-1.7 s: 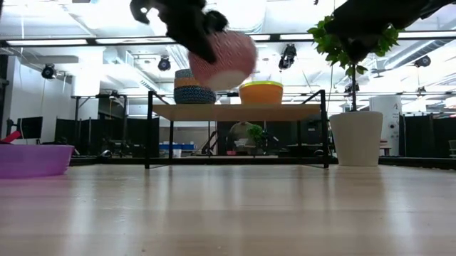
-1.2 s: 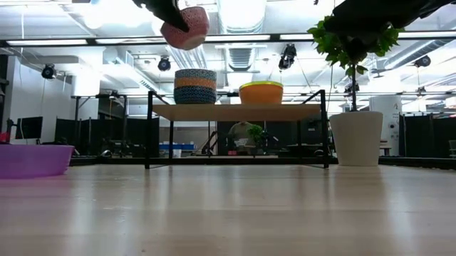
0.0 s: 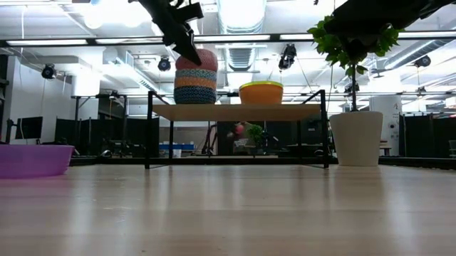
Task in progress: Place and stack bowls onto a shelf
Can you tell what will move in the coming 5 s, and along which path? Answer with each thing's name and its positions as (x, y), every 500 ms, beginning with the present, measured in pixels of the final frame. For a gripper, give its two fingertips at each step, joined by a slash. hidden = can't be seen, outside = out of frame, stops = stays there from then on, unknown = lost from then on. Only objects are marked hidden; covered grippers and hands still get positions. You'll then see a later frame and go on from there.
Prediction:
purple plastic bowl: (27, 161) (27, 161) (27, 161) (27, 161) (27, 161) (27, 161) (27, 161) (34, 157) (102, 117) (163, 75) (178, 82)
robot's left gripper: (199, 62)/(199, 63) (200, 42)/(200, 41) (205, 52)/(206, 52) (198, 41)/(199, 40) (110, 54)/(109, 51) (55, 112)/(57, 111) (51, 151)/(54, 151) (40, 165)/(40, 165) (94, 104)/(94, 104) (153, 47)/(153, 47) (158, 51)/(158, 51)
robot's right gripper: (326, 22)/(320, 32) (326, 22)/(319, 32) (326, 22)/(319, 32) (326, 22)/(319, 32) (324, 24)/(317, 33) (323, 23)/(317, 32) (323, 23)/(317, 32) (323, 23)/(317, 32) (321, 24)/(315, 34) (310, 8)/(306, 19) outside/(277, 2)

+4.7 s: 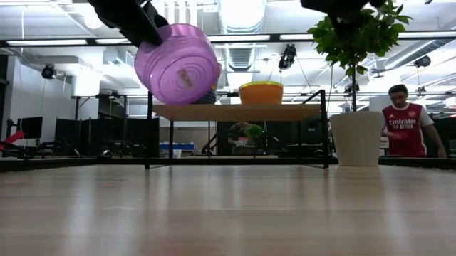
purple plastic bowl: (176, 65) (179, 93) (183, 87) (186, 83) (192, 82) (209, 91) (231, 82) (248, 62) (255, 60) (258, 70) (261, 78)
robot's left gripper: (159, 41)/(159, 41) (155, 68)/(155, 68) (160, 59)/(160, 59) (159, 55)/(159, 55) (163, 53)/(163, 53) (177, 52)/(161, 41) (181, 17)/(171, 12) outside (173, 4)/outside stops
robot's right gripper: outside/(296, 8) outside/(268, 8) (232, 32)/(228, 43) (214, 64)/(207, 73) (210, 74)/(209, 74) (209, 74)/(209, 74) (238, 82)/(238, 82) (244, 44)/(244, 44) (257, 63)/(257, 63) (256, 72)/(256, 72) (255, 73)/(255, 73)

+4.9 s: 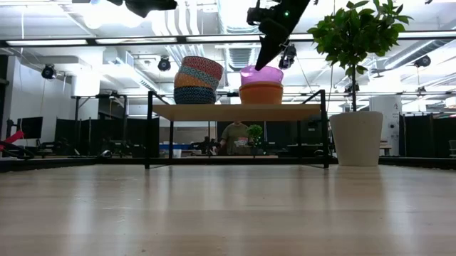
purple plastic bowl: (261, 78) (261, 82) (261, 89) stops
robot's left gripper: (173, 4)/outside (173, 4)/outside (173, 5)/outside (149, 12)/(141, 7) (117, 22)/(110, 17) (103, 33)/(98, 29) (104, 41)/(100, 37) (111, 57)/(108, 53) (115, 61)/(113, 57) (116, 65)/(114, 60) (117, 66)/(114, 61)
robot's right gripper: (255, 73)/(255, 73) (255, 73)/(255, 73) (255, 73)/(256, 73) (258, 61)/(258, 63) (286, 64)/(286, 66) (319, 62)/(318, 64) (346, 66)/(344, 68) (356, 62)/(353, 64) (367, 68)/(364, 70) stops

